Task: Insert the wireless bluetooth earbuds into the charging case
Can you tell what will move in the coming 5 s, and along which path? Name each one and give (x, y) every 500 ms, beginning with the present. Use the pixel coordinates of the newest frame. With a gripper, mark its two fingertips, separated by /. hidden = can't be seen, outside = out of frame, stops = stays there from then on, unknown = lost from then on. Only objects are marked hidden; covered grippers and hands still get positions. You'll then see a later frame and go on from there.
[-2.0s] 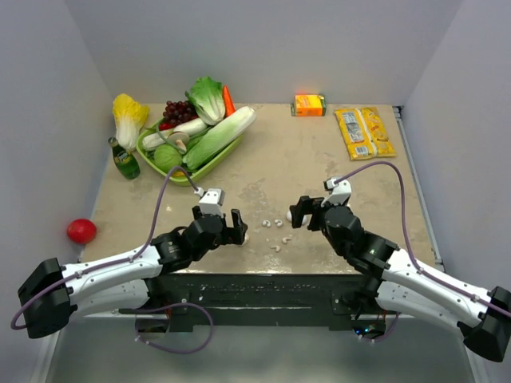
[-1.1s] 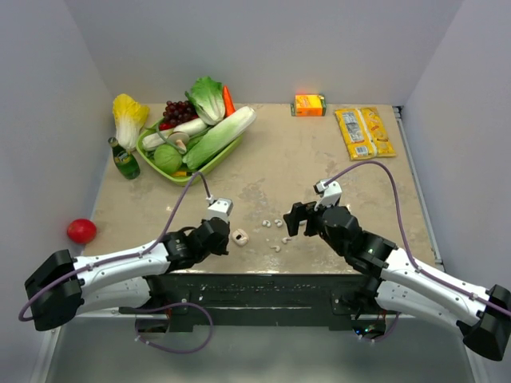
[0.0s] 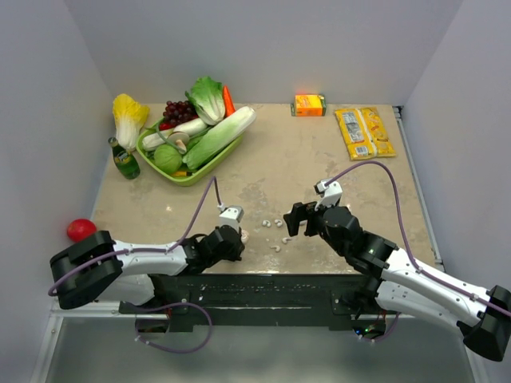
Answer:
beige charging case: (241, 236) (241, 234) hidden hidden hidden hidden hidden hidden hidden hidden (251, 222)
robot's left gripper: (243, 246)/(243, 246) (241, 246)/(246, 248) (212, 242)/(239, 244) (220, 237)/(247, 239) (224, 239)/(250, 241) (228, 237)/(250, 238) (230, 235)/(248, 236) (230, 235)/(249, 236) (231, 235)/(248, 237) (231, 232)/(248, 235) (248, 215)/(260, 227)
robot's right gripper: (285, 215)/(310, 208) (284, 217)/(309, 209) (285, 217)/(310, 209) (285, 216)/(310, 209) (285, 216)/(310, 209) (285, 216)/(310, 209) (285, 216)/(310, 209) (285, 216)/(310, 209) (285, 216)/(310, 209) (285, 212)/(311, 205) (278, 198)/(304, 190)

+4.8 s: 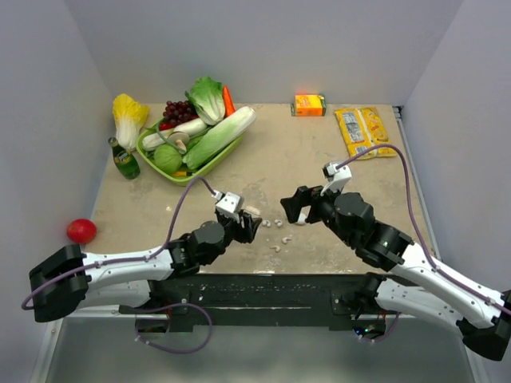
beige charging case: (251, 212) (252, 237) (256, 233) (259, 228) (260, 227) stops
robot's left gripper: (245, 211)/(260, 218) (251, 229)/(259, 244) (256, 228)/(263, 245) (259, 220)/(268, 237) (258, 218)/(267, 235) (257, 218)/(266, 234) stops
robot's right gripper: (282, 200)/(308, 193) (271, 206)/(296, 195) (262, 220)/(284, 209) (257, 224)/(277, 212) (259, 224)/(278, 214) (261, 222)/(281, 212) (265, 217)/(284, 208) (264, 217)/(275, 213) (261, 215)/(268, 212) (261, 217)/(268, 215) (262, 219)/(265, 217)

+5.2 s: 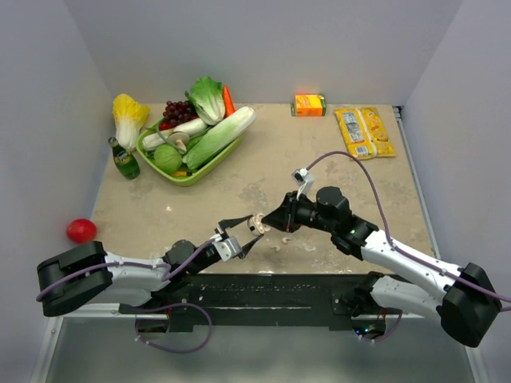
beige charging case: (258, 224) (269, 216) (278, 213) (273, 222) (274, 224) (274, 224) (274, 224) (275, 224) (263, 222) (247, 222) (247, 222)
robot's left gripper: (253, 216)/(263, 233) (247, 202)/(267, 227) (259, 198)/(275, 228) (272, 212)/(276, 244) (277, 223)/(278, 238) (277, 220)/(278, 240) (278, 220)/(279, 239) (280, 226)/(280, 236) (268, 224)/(270, 232) (250, 223)/(253, 230) (251, 223)/(254, 229)
robot's right gripper: (263, 219)/(265, 218) (273, 210)/(275, 209) (284, 205)/(286, 203) (278, 214)/(279, 212) (278, 216)/(280, 214) (278, 216)/(280, 214) (277, 216)/(278, 214) (277, 216)/(278, 214) (284, 201)/(297, 188) (283, 224)/(297, 217) (287, 237)/(289, 236)

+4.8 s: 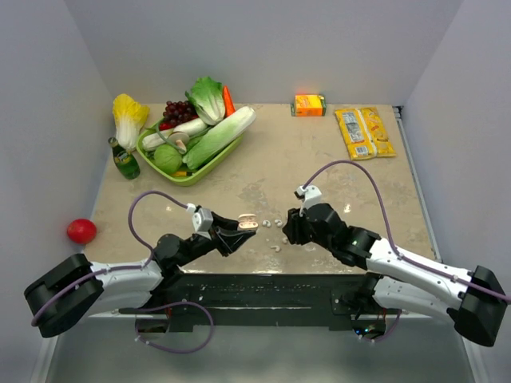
robot's right gripper: (283, 229)/(292, 225) (279, 246)/(279, 246) (278, 254)/(278, 254) (279, 250)/(279, 250) (278, 243)/(279, 243) (280, 238)/(283, 237) (292, 242)/(292, 242) (291, 244)/(291, 244) (288, 236)/(288, 236) (281, 230)/(288, 228) (274, 235)/(275, 235)

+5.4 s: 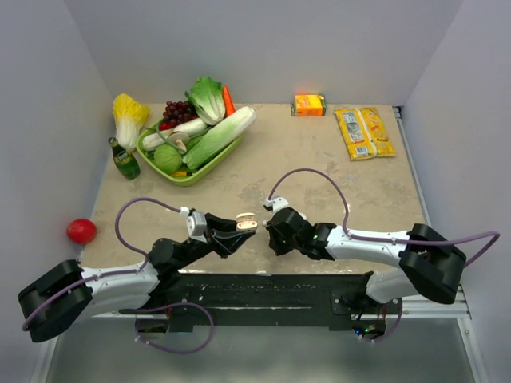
beige earbud: hidden (272, 240) (271, 237) (270, 234) (270, 234) hidden hidden (274, 230) hidden hidden hidden
robot's right gripper: (270, 244)/(270, 244) (275, 245)/(275, 245) (274, 239)/(274, 239) (275, 235)/(282, 233) (270, 236)/(270, 236) (271, 240)/(271, 240) (276, 231)/(276, 231) (279, 228)/(284, 226) (271, 231)/(279, 227) (269, 232)/(276, 227) (266, 231)/(273, 227)

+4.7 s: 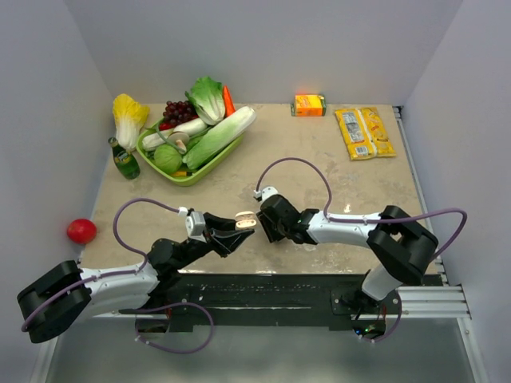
robot's right gripper: (268, 232)/(275, 228) (268, 230)/(271, 228) (268, 233)/(272, 231) (268, 234)/(272, 233) (266, 236)/(276, 232) (267, 232)/(276, 226) (264, 236)/(272, 228) (266, 238)/(273, 231) (267, 238)/(273, 233) (267, 238)/(270, 236) (266, 210)/(270, 209)

